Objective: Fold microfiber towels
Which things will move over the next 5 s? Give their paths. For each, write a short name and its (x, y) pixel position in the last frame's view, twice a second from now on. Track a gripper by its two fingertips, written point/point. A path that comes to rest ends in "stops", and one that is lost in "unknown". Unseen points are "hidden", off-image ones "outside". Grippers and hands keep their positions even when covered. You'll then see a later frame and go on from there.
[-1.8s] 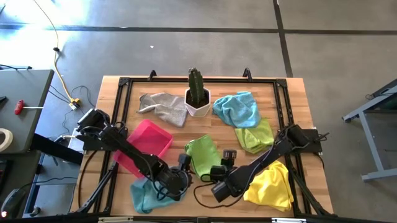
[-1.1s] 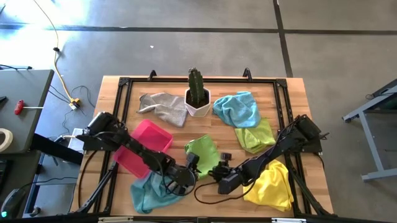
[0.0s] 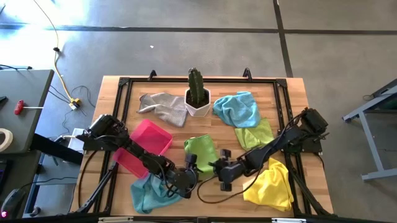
bright green towel: (202, 155) (202, 155) (202, 155) (202, 156) (199, 153) (193, 133) (183, 115) (174, 120) (180, 126) (185, 132) (188, 140)
robot's left gripper: (204, 172)/(203, 180) (205, 169)/(204, 177) (201, 169)/(201, 176) (200, 171)/(200, 173) (197, 162)/(197, 162) (191, 129)/(191, 129) (183, 106)/(183, 106) (160, 123)/(160, 123) (174, 121)/(174, 121) (189, 142)/(189, 142) (190, 147)/(190, 147)
robot's right gripper: (214, 174)/(214, 168) (216, 173)/(216, 167) (216, 173)/(216, 167) (216, 173)/(216, 167) (216, 172)/(216, 166) (215, 168)/(216, 161) (214, 162)/(215, 156) (213, 159)/(215, 153) (210, 158)/(211, 152) (202, 153)/(203, 147) (202, 153)/(204, 147)

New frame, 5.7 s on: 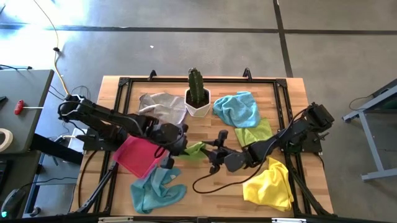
bright green towel: (192, 152) (197, 140) (202, 143) (208, 169) (205, 173) stops
robot's left gripper: (190, 155)/(190, 155) (193, 146)/(193, 146) (202, 158)/(202, 158) (203, 180)/(203, 181) (201, 180)/(200, 189) (185, 166)/(186, 175) (176, 160)/(178, 168) (188, 163)/(191, 171) (190, 163)/(194, 170) (189, 166)/(194, 173) (187, 166)/(196, 173)
robot's right gripper: (201, 148)/(202, 142) (207, 148)/(209, 142) (220, 160)/(222, 153) (215, 168)/(217, 163) (210, 182)/(211, 177) (213, 181)/(214, 175) (233, 160)/(234, 155) (239, 146)/(240, 142) (241, 142)/(242, 138) stops

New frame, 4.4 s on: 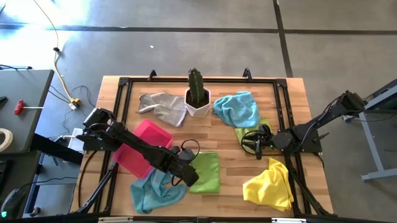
bright green towel: (204, 173) (204, 173) (205, 173) (210, 174) (212, 175) (203, 172) (175, 164) (157, 156) (144, 151) (140, 151) (140, 150)
robot's left gripper: (190, 165)/(195, 171) (186, 166)/(195, 172) (191, 168)/(201, 174) (197, 169)/(206, 175) (199, 167)/(202, 170) (199, 168)/(199, 168) (170, 153)/(170, 153) (146, 142)/(146, 142) (141, 139)/(141, 139) (139, 139)/(139, 140) (134, 137)/(138, 142)

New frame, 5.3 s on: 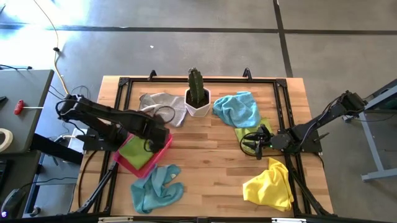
teal towel: (155, 189) (155, 189) (155, 189) (155, 189) (156, 189) (163, 188) (185, 178) (192, 165) stops
robot's left gripper: (150, 131)/(156, 139) (179, 167)/(178, 178) (163, 193)/(157, 204) (165, 191)/(158, 200) (159, 190)/(158, 190) (178, 182)/(178, 182) (197, 155)/(197, 155) (207, 146)/(207, 146) (210, 146)/(210, 146) (202, 150)/(202, 150) (207, 149)/(207, 149)
robot's right gripper: (242, 143)/(243, 138) (242, 143)/(243, 139) (242, 143)/(244, 139) (242, 143)/(244, 139) (243, 143)/(244, 139) (243, 143)/(244, 138) (242, 139)/(243, 136) (240, 141)/(240, 136) (225, 146)/(225, 139) (211, 153)/(210, 147) (210, 153)/(208, 147)

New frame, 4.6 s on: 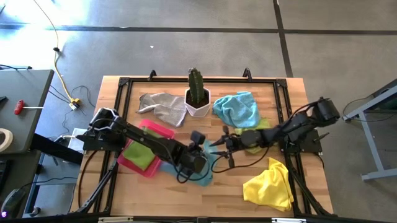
teal towel: (192, 164) (193, 164) (191, 160) (195, 159) (206, 145) (214, 128) (220, 122) (213, 121) (213, 134) (213, 147) (213, 159)
robot's left gripper: (202, 151)/(202, 151) (208, 149)/(208, 149) (204, 143)/(204, 143) (200, 150)/(200, 150) (203, 143)/(203, 143) (203, 111)/(203, 111) (207, 107)/(207, 107) (209, 124)/(209, 124) (205, 171)/(205, 171) (201, 178)/(200, 183) (197, 180)/(196, 185)
robot's right gripper: (210, 153)/(210, 147) (210, 154)/(208, 148) (213, 157)/(211, 151) (212, 157)/(211, 152) (210, 147)/(210, 147) (227, 120)/(227, 120) (233, 111)/(233, 111) (231, 123)/(231, 123) (235, 170)/(234, 166) (224, 161)/(225, 155) (219, 168)/(218, 163)

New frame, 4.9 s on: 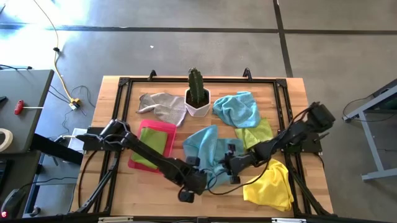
teal towel: (213, 159) (213, 159) (213, 159) (214, 159) (215, 161) (215, 161) (215, 161) (215, 161) (215, 161) (208, 167) (207, 169)
robot's left gripper: (197, 179)/(196, 184) (195, 180)/(194, 185) (194, 178)/(194, 183) (193, 177)/(192, 182) (193, 176)/(192, 181) (200, 157)/(199, 162) (200, 145)/(198, 150) (195, 146)/(194, 150) (188, 157)/(188, 157) (183, 188)/(183, 188) (181, 190)/(180, 194)
robot's right gripper: (220, 170)/(219, 164) (218, 166)/(217, 160) (218, 166)/(218, 165) (228, 185)/(228, 185) (238, 198)/(237, 195) (223, 166)/(224, 161) (221, 162)/(222, 157) (221, 162)/(222, 157) (222, 163)/(223, 158) stops

